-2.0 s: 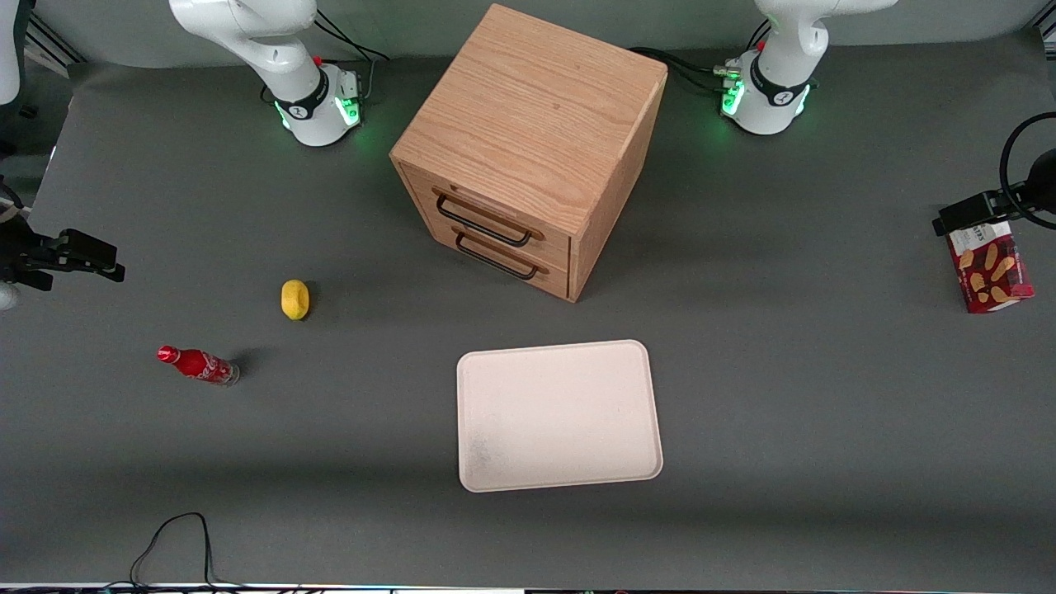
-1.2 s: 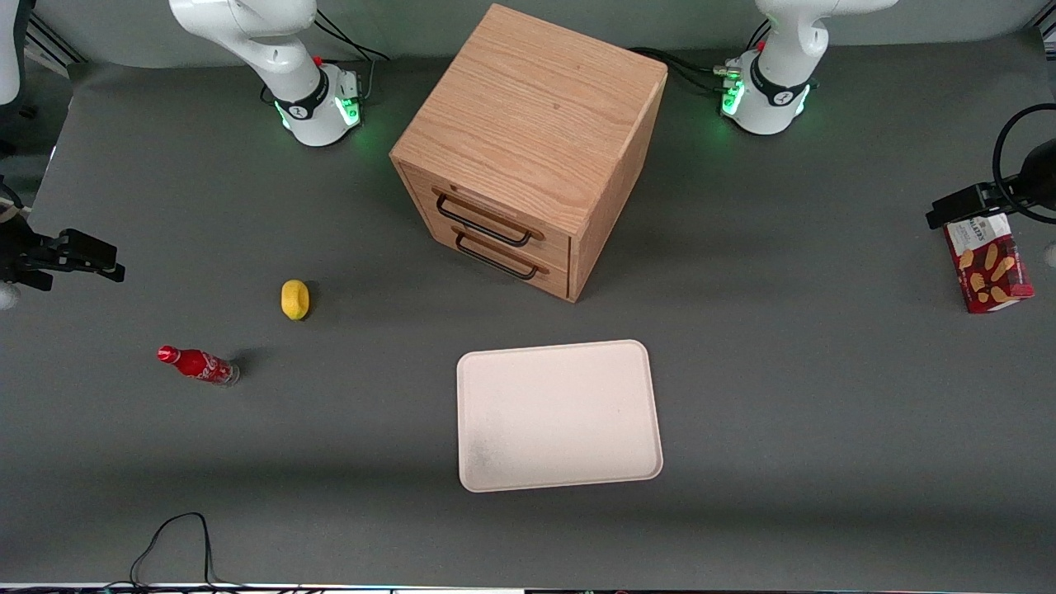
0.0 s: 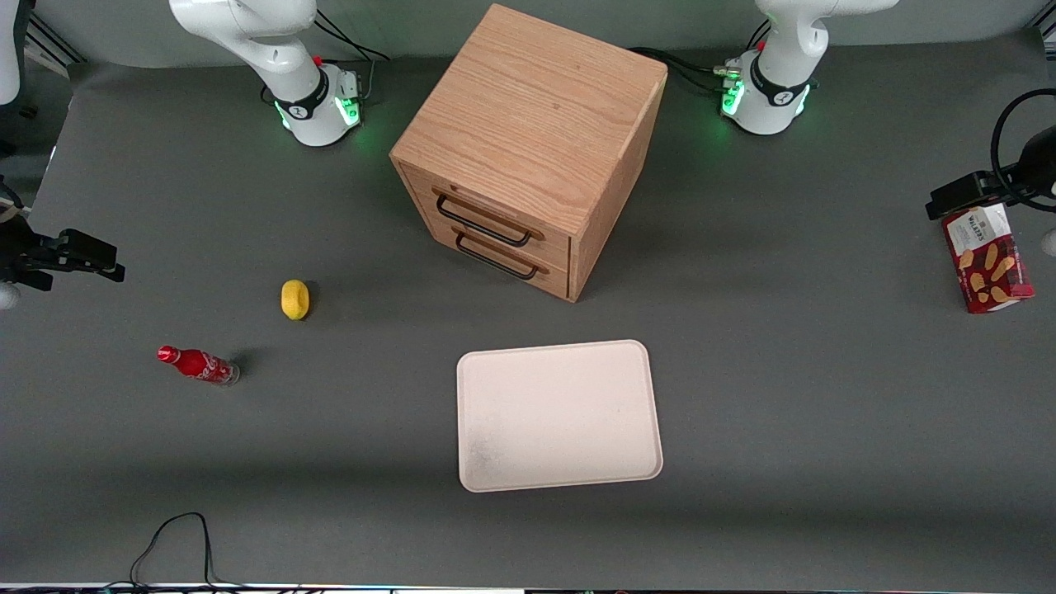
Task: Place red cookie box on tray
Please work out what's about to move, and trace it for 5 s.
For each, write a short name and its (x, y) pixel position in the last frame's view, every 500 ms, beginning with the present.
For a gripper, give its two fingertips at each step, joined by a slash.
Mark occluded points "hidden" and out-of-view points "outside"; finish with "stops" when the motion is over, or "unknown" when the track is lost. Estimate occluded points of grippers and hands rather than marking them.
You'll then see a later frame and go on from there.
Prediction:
gripper: (930, 213)/(1001, 200) (961, 203)/(1034, 189) outside outside outside (1022, 256)/outside (975, 265)/(1020, 262) (974, 265)/(1018, 262) (981, 267)/(999, 266) (992, 267)/(996, 267) outside

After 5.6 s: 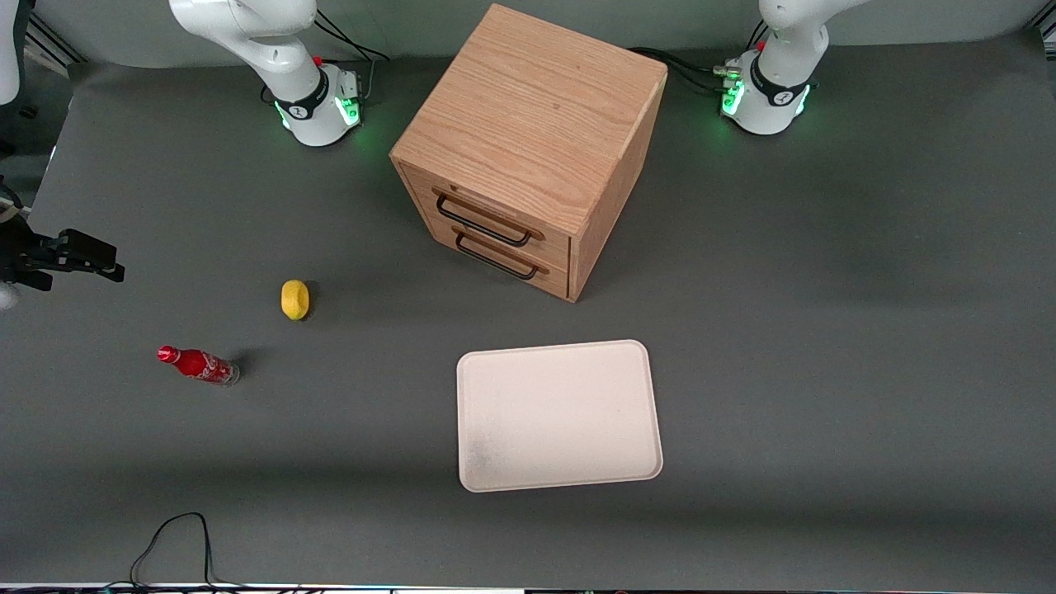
red cookie box: hidden (1035, 244) (863, 278) (720, 323) (657, 364) (641, 379) (638, 387) (636, 395) stops
gripper: outside outside (856, 297)/(863, 296) (722, 339)/(727, 338) (653, 384)/(659, 383) (639, 402)/(643, 401) (636, 406)/(641, 405) (621, 408)/(656, 404) (618, 410)/(665, 404) (701, 384)/(757, 378) (836, 323)/(897, 315)

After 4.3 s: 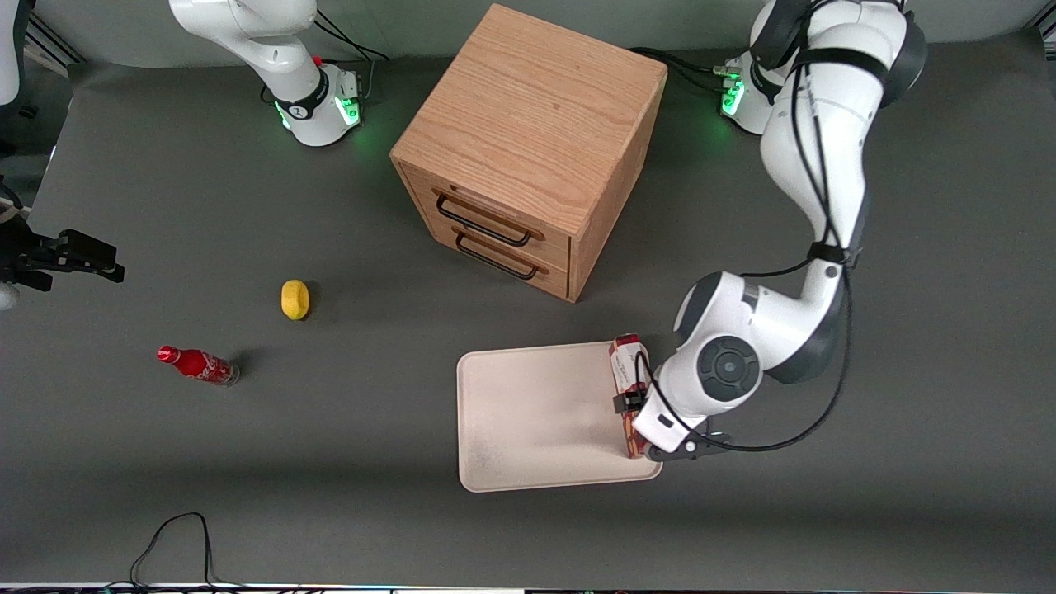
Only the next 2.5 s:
gripper: (645, 400)/(695, 392) (786, 351)/(846, 345) (880, 288)/(942, 277) (916, 264)/(980, 252) (919, 249)/(987, 238) (947, 237)/(1015, 223)

